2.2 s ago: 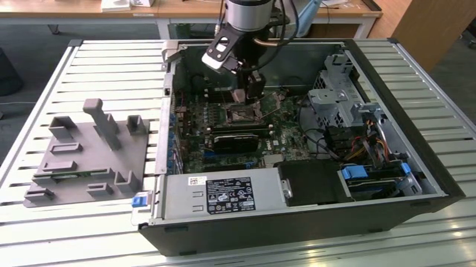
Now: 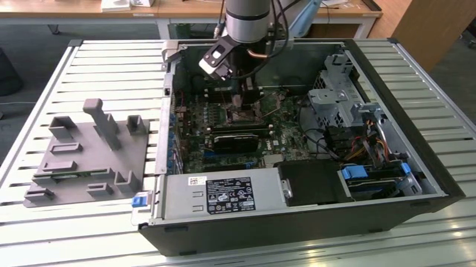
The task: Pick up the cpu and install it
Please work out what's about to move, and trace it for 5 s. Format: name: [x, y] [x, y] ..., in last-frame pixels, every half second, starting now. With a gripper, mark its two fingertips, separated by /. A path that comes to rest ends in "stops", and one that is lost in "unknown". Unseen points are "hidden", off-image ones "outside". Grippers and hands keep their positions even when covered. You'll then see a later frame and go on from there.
square silver CPU: [241, 101] [241, 103] [242, 105] [242, 107] [242, 108] [242, 109] stops
gripper: [246, 118]/[243, 105] [246, 119]/[243, 106] [245, 122]/[243, 109] [245, 124]/[242, 111] [245, 125]/[242, 112] [245, 126]/[242, 113] stops

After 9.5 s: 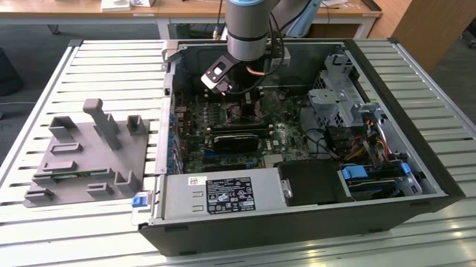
gripper: [245, 129]/[243, 116] [245, 129]/[243, 116] [245, 130]/[243, 116] [245, 130]/[243, 115] [245, 129]/[243, 114] [245, 127]/[243, 113] [245, 124]/[243, 116] [244, 120]/[244, 119] stops

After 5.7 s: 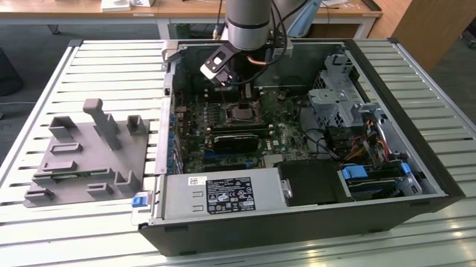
gripper: [244, 117]/[244, 117] [244, 116]/[244, 116] [244, 115]/[244, 115] [245, 111]/[244, 111] [245, 105]/[245, 105] [245, 101]/[245, 101] [251, 101]/[251, 101] [258, 101]/[258, 101] [263, 101]/[263, 101] [266, 101]/[266, 101] [268, 102]/[268, 102]

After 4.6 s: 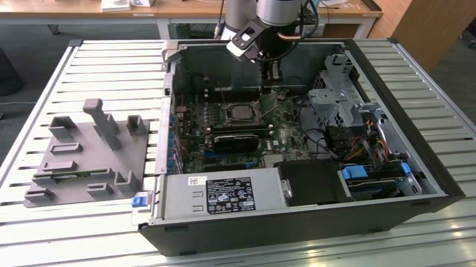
gripper: [266, 102]/[266, 101] [268, 102]/[268, 102] [271, 102]/[271, 102] [274, 102]/[274, 102] [277, 102]/[277, 101] [279, 101]/[279, 101] [282, 101]/[282, 101] [283, 102]/[283, 101] [284, 102]/[284, 102] stops

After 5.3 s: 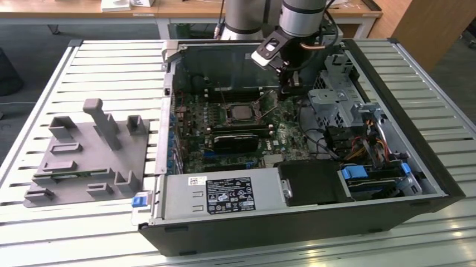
metal CPU socket retention frame: [267, 105] [266, 104] [264, 103] [262, 103] [259, 102] [257, 102] [255, 102] [252, 102] [248, 103] [245, 106] [243, 108]
gripper: [283, 106]/[283, 106] [280, 106]/[280, 106] [276, 106]/[276, 106] [271, 106]/[271, 106] [267, 107]/[267, 107] [265, 107]/[265, 107] [263, 109]/[263, 109] [258, 110]/[258, 110] [251, 112]/[251, 112] [245, 114]/[245, 114] [241, 116]/[241, 116]

